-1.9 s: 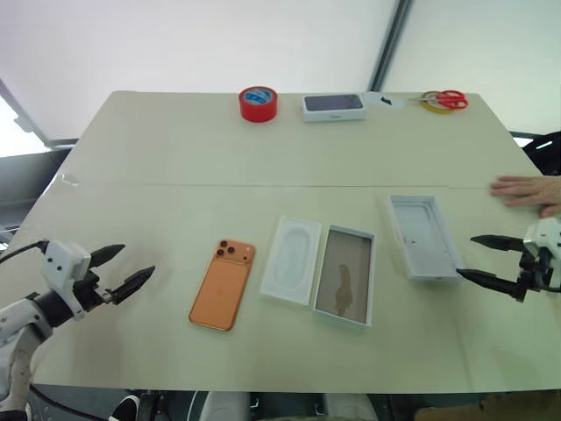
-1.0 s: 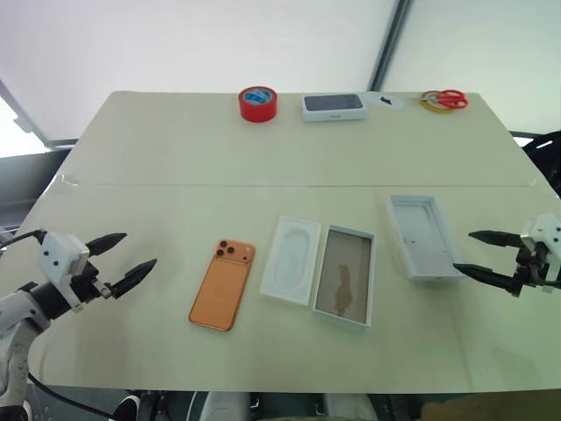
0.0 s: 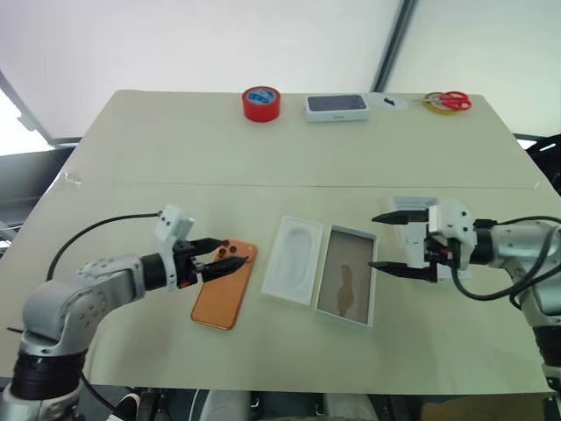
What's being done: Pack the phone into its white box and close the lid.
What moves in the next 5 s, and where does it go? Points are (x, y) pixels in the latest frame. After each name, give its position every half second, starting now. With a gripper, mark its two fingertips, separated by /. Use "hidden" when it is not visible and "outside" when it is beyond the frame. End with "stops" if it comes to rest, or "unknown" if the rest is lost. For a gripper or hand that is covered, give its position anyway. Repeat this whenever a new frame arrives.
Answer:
white insert tray: (292, 260) (292, 260) (292, 260) (300, 262) (302, 262) (294, 235) (293, 223) (296, 216) (304, 208) (313, 219) (316, 225)
white box base with brown interior: (345, 276) (345, 276) (345, 276) (350, 277) (359, 278) (360, 278) (356, 273) (337, 250) (320, 233) (316, 230) (316, 230)
left gripper: (229, 242)/(249, 258) (263, 246)/(279, 254) (298, 255)/(305, 255) (290, 258)/(294, 257) (288, 257)/(291, 255) (278, 234)/(281, 231) (277, 224)/(280, 221) (278, 217)/(281, 214) (285, 210)/(287, 207) (295, 220)/(298, 217) (303, 221)/(308, 217)
right gripper: (371, 219)/(367, 263) (362, 218)/(357, 261) (357, 217)/(352, 260) (355, 216)/(349, 259) (355, 216)/(349, 259) (343, 251)/(343, 299) (342, 297)/(348, 337) (338, 284)/(336, 294) (325, 245)/(319, 276) (353, 225)/(346, 256) (356, 215)/(348, 245)

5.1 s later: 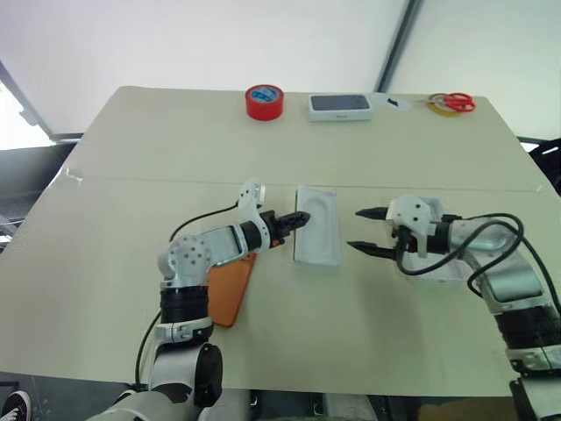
orange phone: (223, 284) (223, 284) (223, 284) (223, 284) (223, 284) (224, 284) (226, 281) (227, 276) (227, 274) (224, 269) (222, 253)
left gripper: (304, 220)/(310, 216) (245, 212)/(258, 218) (200, 229)/(212, 233) (182, 277)/(191, 281) (197, 279)/(205, 282) (206, 278)/(213, 278) (217, 275)/(223, 273) (230, 268)/(237, 265) (229, 267)/(233, 266) (226, 262)/(231, 261) (221, 245)/(225, 243)
right gripper: (355, 213)/(346, 243) (323, 224)/(320, 234) (305, 234)/(304, 236) (279, 251)/(277, 253) (256, 279)/(254, 282) (251, 276)/(250, 279) (250, 272)/(249, 274) (250, 267)/(249, 269) (250, 266)/(249, 268) (248, 266)/(247, 268) (299, 253)/(300, 276)

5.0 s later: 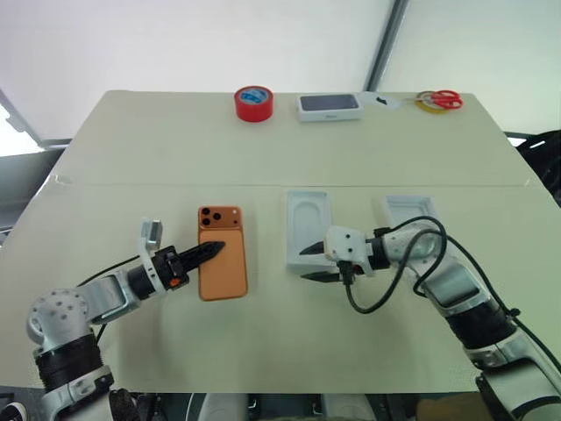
orange phone: (222, 253) (228, 249) (231, 222) (267, 218) (290, 230) (299, 239) (299, 241) (299, 241) (310, 242) (352, 244) (357, 246)
white insert tray: (309, 227) (309, 226) (301, 235) (297, 242) (299, 242) (299, 242) (299, 242) hidden hidden hidden hidden
white box base with brown interior: (309, 230) (309, 229) (301, 238) (299, 245) (299, 245) (299, 245) (299, 245) (299, 245) (310, 246) (352, 248) (358, 249)
left gripper: (221, 245)/(225, 243) (227, 242)/(231, 240) (230, 216)/(234, 214) (266, 211)/(270, 210) (288, 223)/(294, 221) (297, 230)/(303, 227) (290, 238)/(298, 236) (245, 230)/(249, 230) (284, 237)/(288, 238) (323, 241)/(326, 241) (329, 242)/(332, 243)
right gripper: (299, 253)/(300, 276) (306, 260)/(305, 265) (296, 269)/(295, 275) (289, 258)/(291, 294) (343, 229)/(339, 260) (339, 221)/(335, 252) (336, 218)/(330, 249) (334, 228)/(332, 235) (335, 236)/(334, 238) (373, 235)/(373, 238) (380, 239)/(380, 241)

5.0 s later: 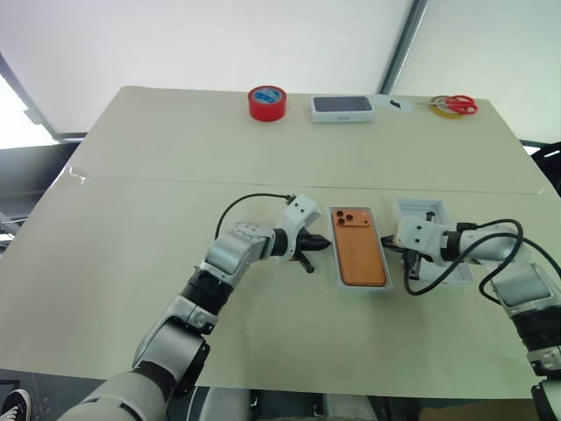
white box lid with orange phone picture: (432, 241) (444, 240) (444, 242) (437, 239) (440, 239) (423, 225) (376, 213) (319, 225) (315, 231) (324, 229) (341, 232)
left gripper: (329, 242)/(332, 243) (304, 230)/(308, 232) (245, 223)/(259, 257) (242, 226)/(252, 269) (245, 231)/(258, 275) (245, 228)/(256, 262) (255, 228)/(261, 241) (269, 221)/(272, 225) (290, 221)/(293, 223) (310, 221)/(313, 224) (336, 224)/(338, 226)
right gripper: (380, 239)/(380, 241) (396, 240)/(394, 249) (423, 207)/(401, 237) (412, 225)/(395, 257) (396, 253)/(393, 255) (398, 237)/(394, 239) (361, 222)/(358, 223) (314, 231)/(309, 230) (308, 227)/(305, 225) (319, 223)/(316, 220) (374, 216)/(371, 214)

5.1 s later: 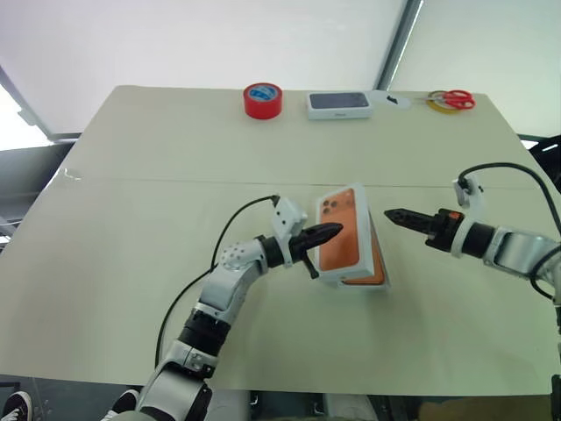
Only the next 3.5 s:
white box lid with orange phone picture: (345, 233) (342, 236) (346, 237) (362, 242) (363, 244) (361, 247) stops
left gripper: (341, 225)/(344, 227) (304, 212)/(308, 214) (315, 221)/(318, 222) (328, 231)/(331, 233) (330, 237)/(334, 240) (330, 240)/(334, 243) (333, 233)/(337, 236) (342, 227)/(345, 230)
right gripper: (387, 214)/(384, 212) (388, 213)/(387, 214) (377, 223)/(375, 224) (385, 231)/(384, 232) (389, 240)/(387, 241) (389, 246)/(387, 248) (381, 246)/(380, 248) (373, 247)/(371, 249)

